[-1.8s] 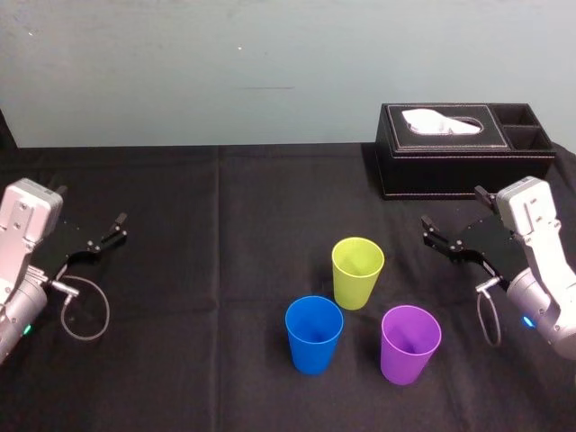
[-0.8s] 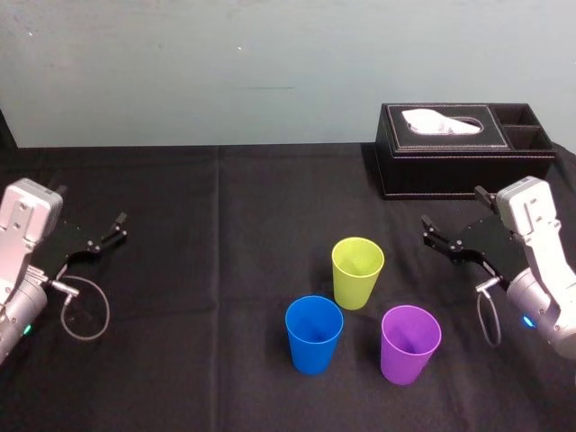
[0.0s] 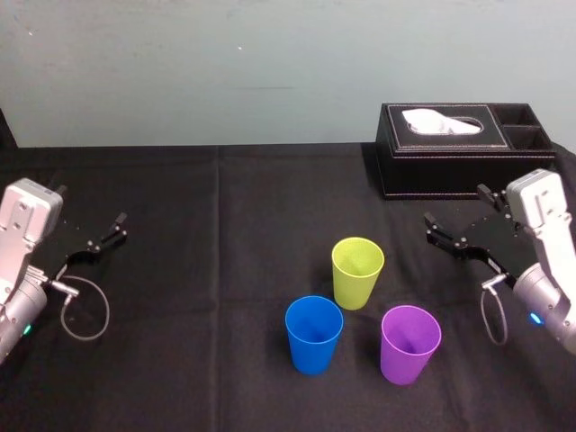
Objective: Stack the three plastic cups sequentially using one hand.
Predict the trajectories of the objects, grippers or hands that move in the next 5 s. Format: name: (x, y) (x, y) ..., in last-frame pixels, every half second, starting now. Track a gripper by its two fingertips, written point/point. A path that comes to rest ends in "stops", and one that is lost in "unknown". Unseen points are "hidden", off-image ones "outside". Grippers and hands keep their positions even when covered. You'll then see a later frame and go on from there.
robot's right gripper: (426, 211)/(475, 186) (446, 206)/(494, 176) (473, 246)/(513, 205) (489, 294)/(518, 244) (475, 339)/(497, 285) (453, 355)/(473, 300) (443, 374)/(460, 317) (429, 376)/(447, 320) (415, 375)/(433, 320) (399, 371)/(418, 317) (392, 364)/(412, 312)

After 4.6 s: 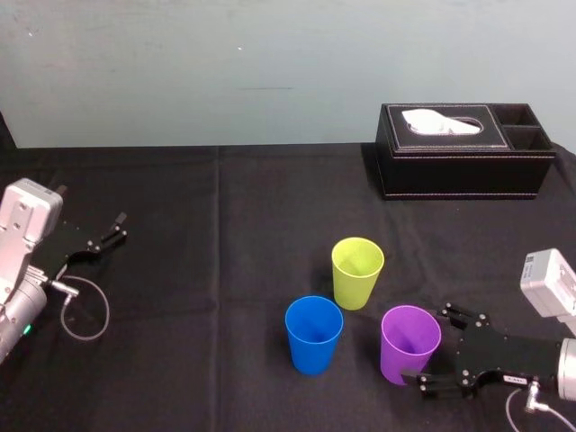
purple plastic cup: (409, 344) (409, 344) (409, 344) (408, 343) (408, 343) (408, 338) (407, 310) (405, 276) (373, 271) (343, 280) (329, 286)
robot's right gripper: (397, 370)/(416, 317) (391, 364)/(412, 313) (388, 364)/(409, 312) (390, 357)/(406, 317) (390, 356)/(406, 318) (390, 354)/(406, 315) (394, 318)/(413, 280) (388, 284)/(409, 246) (353, 281)/(374, 240) (320, 297)/(339, 255) (307, 301)/(326, 259)

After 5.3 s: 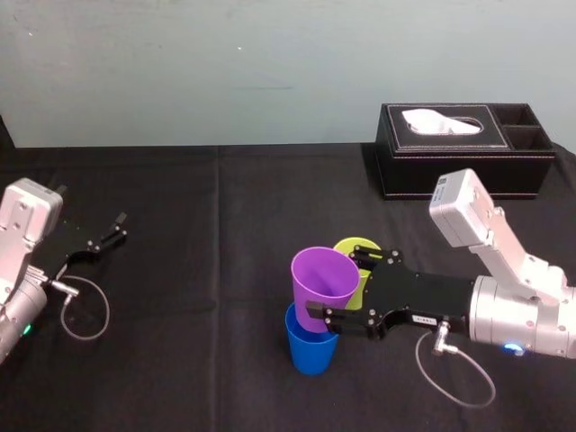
purple plastic cup: (323, 288) (320, 289) (318, 294) (317, 296) (316, 310) (314, 328) stops
robot's right gripper: (303, 303)/(322, 261) (300, 304)/(319, 262) (298, 309)/(316, 268) (297, 311)/(315, 269) (295, 319)/(320, 262) (295, 319)/(320, 262) (314, 280)/(343, 226) (377, 259)/(409, 212) (396, 292)/(427, 251) (380, 318)/(410, 278) (363, 315)/(394, 277)

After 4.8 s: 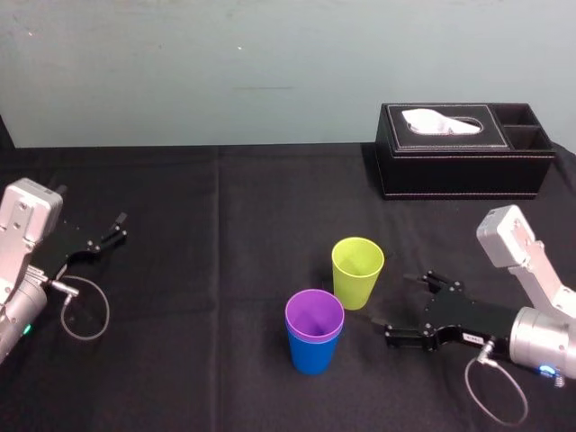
lime green plastic cup: (356, 272) (356, 272) (355, 271) (354, 270) (356, 271) (356, 271) (356, 271) (356, 271) (356, 271) (363, 258) (381, 240)
robot's right gripper: (369, 319)/(399, 279) (355, 307)/(385, 270) (340, 294)/(371, 258) (336, 291)/(368, 255) (337, 286)/(369, 251) (333, 283)/(366, 249) (333, 283)/(364, 250) (336, 279)/(360, 254) (337, 279)/(360, 254) (342, 268)/(367, 242) (364, 248)/(389, 218)

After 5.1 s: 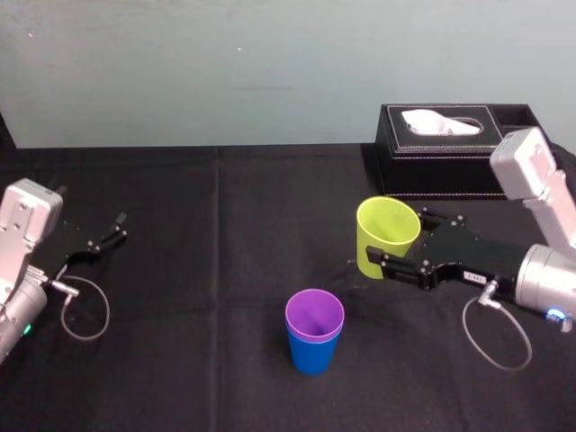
lime green plastic cup: (385, 236) (368, 246) (338, 271) (327, 285) (326, 285) (324, 286) (323, 289) (322, 293) (321, 292) (316, 315) (314, 321)
robot's right gripper: (364, 247)/(390, 216) (347, 260)/(370, 223) (315, 292)/(336, 251) (308, 303)/(328, 262) (308, 305)/(328, 265) (306, 302)/(327, 263) (304, 306)/(325, 267) (303, 310)/(323, 271) (303, 310)/(323, 271) (300, 318)/(328, 264) (300, 318)/(328, 264)

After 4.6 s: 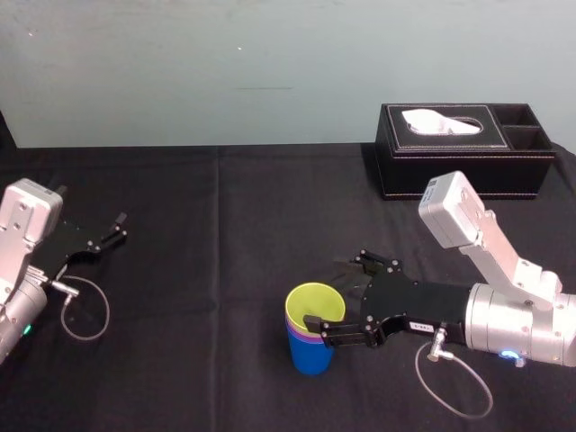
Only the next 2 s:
robot's right gripper: (300, 318)/(328, 264) (300, 318)/(328, 264) (300, 318)/(328, 264) (297, 285)/(329, 233) (401, 229)/(444, 194)

